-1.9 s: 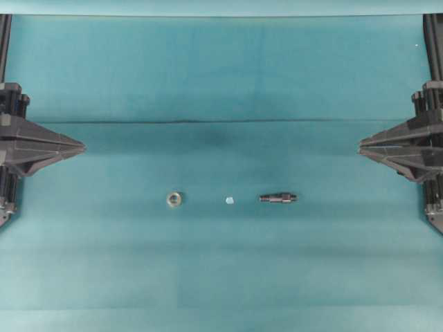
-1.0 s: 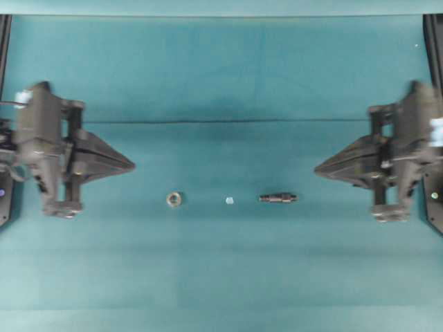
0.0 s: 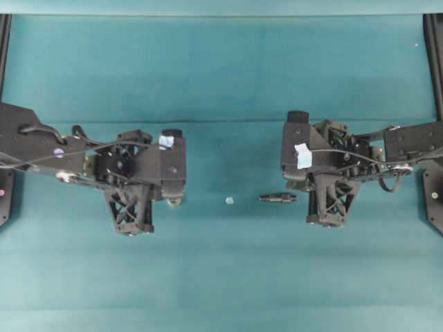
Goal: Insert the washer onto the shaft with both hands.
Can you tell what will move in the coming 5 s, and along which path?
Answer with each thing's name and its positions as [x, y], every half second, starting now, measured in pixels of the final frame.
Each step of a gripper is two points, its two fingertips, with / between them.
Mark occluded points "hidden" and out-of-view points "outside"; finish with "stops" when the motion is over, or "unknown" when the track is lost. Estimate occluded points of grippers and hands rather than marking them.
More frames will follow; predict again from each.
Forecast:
robot's left gripper: [174, 197]/[174, 198] [180, 199]/[180, 201] [185, 200]/[185, 201] [181, 180]/[182, 221] [174, 179]/[174, 220] [179, 179]/[181, 220] [179, 180]/[181, 221] stops
robot's right gripper: [290, 185]/[290, 185] [289, 189]/[289, 189] [289, 190]/[289, 190] [289, 206]/[289, 174] [284, 213]/[284, 169] [283, 218]/[283, 174] [289, 219]/[288, 176] [287, 219]/[286, 176] stops

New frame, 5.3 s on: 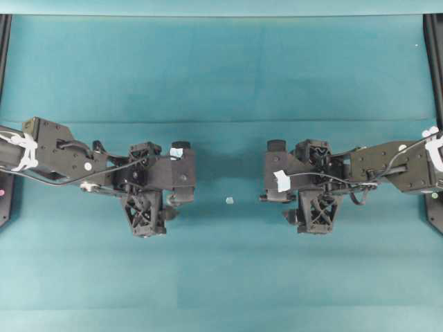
silver ring washer: [174, 199] [174, 199] [174, 198] [179, 196] [183, 193] [191, 190] [199, 189] [206, 189] [212, 189] [216, 189] [220, 189]
dark metal threaded shaft: [278, 198] [278, 199] [278, 198] [270, 193] [262, 188] [254, 191] [246, 196] [240, 196] [235, 194] [231, 192] [229, 190]
robot's left gripper: [180, 186]/[181, 218] [183, 195]/[183, 210] [183, 196]/[183, 210] [186, 193]/[186, 208] [186, 187]/[186, 203] [195, 184]/[195, 200] [204, 181]/[204, 198] [209, 181]/[209, 198] [215, 181]/[215, 198] [218, 181]/[219, 198] [222, 182]/[222, 199]
robot's right gripper: [285, 212]/[285, 182] [285, 198]/[285, 194] [286, 199]/[286, 194] [278, 192]/[278, 187] [271, 188]/[271, 184] [263, 192]/[263, 188] [252, 198]/[252, 193] [246, 198]/[246, 193] [241, 196]/[241, 191] [237, 193]/[238, 189] [233, 193]/[234, 188]

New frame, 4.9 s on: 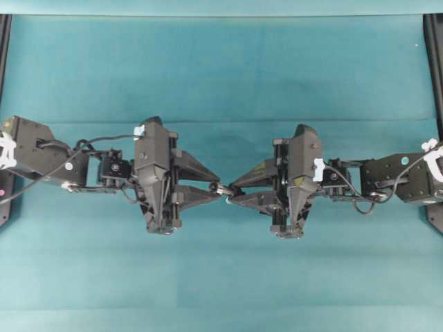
silver ring washer: [219, 189] [224, 191] [227, 192] [228, 192] [227, 192] [227, 192] [228, 192] [228, 192] [228, 192] [230, 194] [230, 194]
robot's left gripper: [220, 182]/[221, 198] [226, 184]/[227, 201] [228, 189]/[228, 205] [230, 190]/[231, 206] [230, 186]/[231, 210] [229, 184]/[230, 215] [213, 182]/[214, 212] [202, 183]/[203, 213] [197, 185]/[198, 215] stops

